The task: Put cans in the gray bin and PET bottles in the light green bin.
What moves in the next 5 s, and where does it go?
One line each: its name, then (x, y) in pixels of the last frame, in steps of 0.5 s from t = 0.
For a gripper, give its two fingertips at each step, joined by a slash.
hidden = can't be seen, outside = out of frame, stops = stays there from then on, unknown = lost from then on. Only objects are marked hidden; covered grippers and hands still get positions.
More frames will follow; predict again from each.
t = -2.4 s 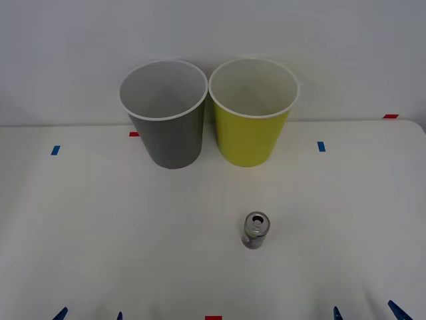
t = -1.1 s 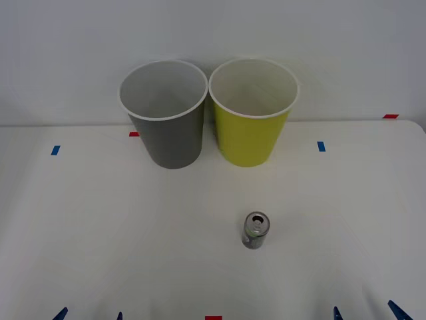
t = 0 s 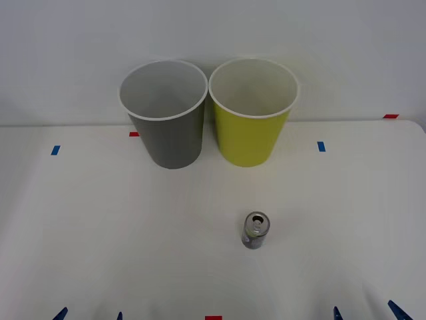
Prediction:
robot's right gripper: (339, 309)/(389, 303) (339, 309)/(389, 303) (339, 309)/(389, 303) (339, 309)/(389, 303) (338, 309)/(389, 303) (329, 304)/(381, 297) (310, 304)/(359, 292) (281, 289)/(326, 270) (266, 268)/(309, 249) (251, 248)/(292, 229) (241, 241)/(280, 221)

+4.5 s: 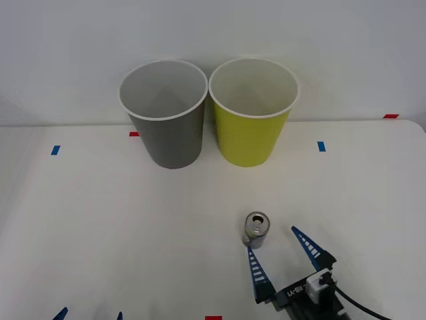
silver drink can: (256, 230) (256, 230) (256, 230) (256, 230) (254, 230) (253, 229) (250, 217) (246, 182) (231, 148) (206, 116) (181, 81)
robot's right gripper: (250, 248)/(291, 228) (240, 240)/(280, 221) (234, 230)/(273, 212) (233, 227)/(272, 209) (240, 220)/(262, 211) (248, 217)/(252, 215) (241, 203)/(245, 201) (239, 171)/(244, 169) (226, 130)/(230, 128) (184, 101)/(189, 98) (160, 67)/(165, 65)

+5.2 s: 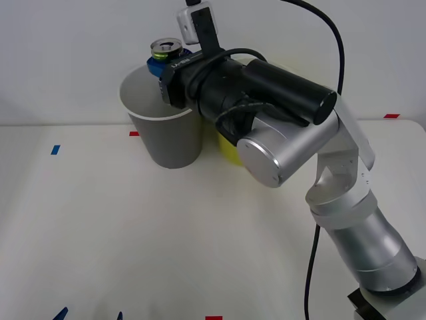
silver drink can: (171, 67) (162, 50) (161, 46) (160, 44) (159, 43) hidden hidden hidden hidden hidden hidden
robot's right gripper: (153, 53)/(158, 51) (145, 36)/(150, 35) (145, 33)/(149, 32) (144, 30)/(149, 29) (135, 31)/(156, 24) (116, 32)/(164, 14) (147, 54)/(197, 32) (196, 98)/(244, 77) (243, 135)/(288, 114) (268, 163)/(313, 148) (276, 169)/(321, 156)

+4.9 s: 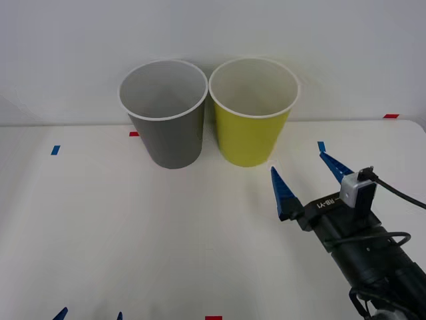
robot's right gripper: (274, 169)/(319, 154) (282, 177)/(327, 166) (299, 235)/(343, 221) (307, 264)/(352, 253) (315, 291)/(362, 279) (317, 296)/(365, 285) stops

